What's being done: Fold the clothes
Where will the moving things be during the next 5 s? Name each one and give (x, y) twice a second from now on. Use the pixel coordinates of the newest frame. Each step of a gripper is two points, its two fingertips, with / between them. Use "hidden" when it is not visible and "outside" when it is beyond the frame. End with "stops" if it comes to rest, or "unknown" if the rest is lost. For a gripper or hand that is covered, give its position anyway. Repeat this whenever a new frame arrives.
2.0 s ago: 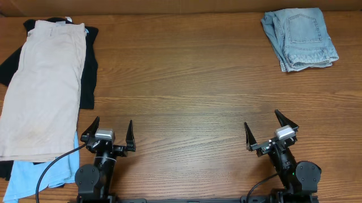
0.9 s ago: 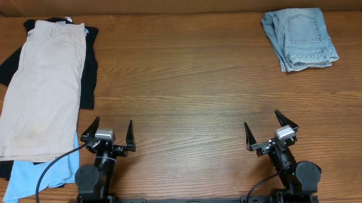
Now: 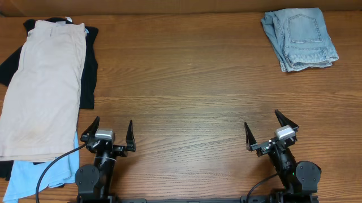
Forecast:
robot's left gripper: (100, 118)/(131, 121) (99, 117)/(130, 120) (94, 114)/(126, 116) (88, 102)/(121, 104) (90, 80)/(123, 82) (101, 70)/(129, 71) (71, 64)/(100, 63) (68, 73)/(87, 72) (72, 80)/(86, 79) (76, 82)/(80, 82) (76, 83)/(76, 83)
robot's right gripper: (246, 123)/(275, 111) (247, 121)/(277, 109) (249, 119)/(280, 107) (257, 118)/(291, 105) (249, 95)/(277, 84) (232, 71)/(251, 67) (212, 79)/(225, 76) (187, 84)/(203, 80) (185, 88)/(201, 85) stops

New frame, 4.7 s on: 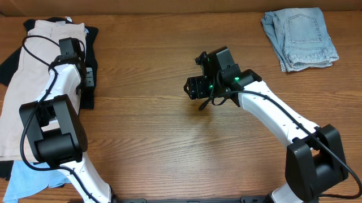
beige shorts: (45, 94) (45, 95) (70, 96) (124, 98) (146, 104) (163, 108) (164, 109) (164, 109) (164, 110) (165, 111) (200, 107)
robot's left gripper: (78, 83)/(78, 83) (76, 83)/(77, 83) (107, 62)/(107, 62) (191, 67)/(191, 67) (236, 84)/(236, 84) (213, 50)/(239, 59) (147, 35)/(173, 36) (141, 36)/(168, 38) (140, 37)/(168, 39) (140, 37)/(168, 39) (148, 40)/(175, 44)
robot's right gripper: (186, 89)/(203, 87) (188, 89)/(202, 87) (214, 85)/(228, 86) (269, 77)/(284, 86) (290, 79)/(307, 92) (283, 79)/(302, 92) (227, 69)/(245, 72) (216, 74)/(230, 75) (217, 76)/(225, 76) (224, 79)/(224, 79) (270, 64)/(277, 69)

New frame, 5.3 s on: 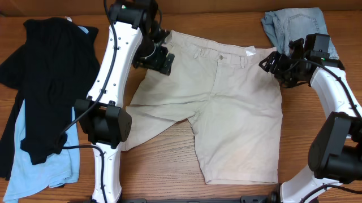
robot's left gripper: (147, 67)/(168, 74) (141, 62)/(168, 72) (131, 109)/(158, 117) (131, 101)/(151, 114) (132, 103)/(145, 112) (136, 109)/(143, 114) (147, 123)/(147, 123) (171, 145)/(171, 145) (182, 156)/(200, 170) (170, 114)/(194, 120) (164, 104)/(184, 108)
robot's right gripper: (260, 65)/(275, 75) (256, 72)/(274, 85) (259, 68)/(277, 81) (259, 69)/(278, 82) (260, 70)/(279, 83) (260, 70)/(279, 83) (260, 70)/(279, 83) (260, 70)/(278, 84) stops

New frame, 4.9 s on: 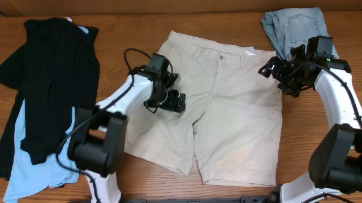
beige shorts: (210, 110) (208, 108) (189, 102) (182, 100) (182, 100) (183, 101) (186, 106) (188, 110) (188, 112) (191, 116) (191, 116)
robot's left gripper: (165, 104)/(184, 108) (156, 91)/(178, 96) (130, 70)/(153, 73) (140, 36)/(165, 41) (161, 45)/(185, 50) (160, 45)/(184, 50) (165, 54)/(189, 59) (160, 80)/(183, 85) (156, 78)/(180, 84) (156, 78)/(180, 84) (155, 86)/(179, 92)
robot's right gripper: (259, 72)/(278, 86) (259, 75)/(279, 88) (250, 78)/(269, 89) (238, 65)/(260, 74) (245, 64)/(260, 68) (252, 75)/(258, 77) (271, 101)/(271, 101) (265, 109)/(266, 109) (268, 126)/(269, 127) (278, 128)/(280, 131) (271, 113)/(291, 135)

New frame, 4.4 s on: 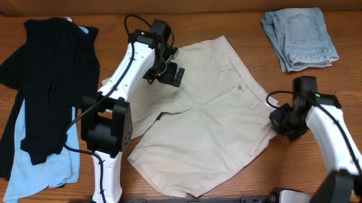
beige shorts: (191, 116) (191, 116) (191, 116) (191, 116) (191, 102) (185, 91) (177, 83) stops
robot's left gripper: (156, 78)/(180, 84) (156, 81)/(179, 87) (170, 102)/(191, 115) (168, 105)/(186, 122) (176, 78)/(191, 97) (154, 57)/(172, 74) (163, 78)/(186, 91) (136, 82)/(170, 82) (108, 133)/(132, 114) (121, 159)/(134, 140) (120, 159)/(128, 143)
robot's right gripper: (276, 129)/(276, 129) (272, 115)/(291, 138) (270, 111)/(290, 132) (270, 110)/(291, 131) (270, 106)/(290, 127) (269, 95)/(288, 115) (270, 72)/(292, 87) (260, 78)/(282, 90) (277, 94)/(301, 115) (275, 96)/(297, 117) (274, 95)/(296, 115)

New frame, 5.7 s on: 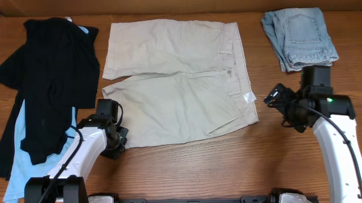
beige shorts: (177, 83) (177, 83) (177, 81) (177, 81) (178, 80) (184, 73) (190, 81) (197, 96) (196, 94) (194, 90) (194, 85)
robot's left gripper: (120, 147)/(120, 147) (120, 147)/(120, 147) (114, 135)/(114, 135) (114, 135)/(114, 135) (114, 132)/(114, 132) (110, 115)/(110, 115) (105, 111)/(106, 111) (104, 121)/(104, 121) (105, 94)/(105, 94) (115, 64)/(115, 64) (120, 54)/(120, 54)
robot's right gripper: (267, 99)/(289, 118) (261, 104)/(283, 122) (248, 114)/(264, 126) (242, 119)/(253, 127) (248, 121)/(248, 121) (262, 115)/(262, 116) (273, 116)/(273, 117) (280, 140)/(280, 140) (278, 116)/(278, 116) (269, 92)/(270, 93) (267, 76)/(268, 77)

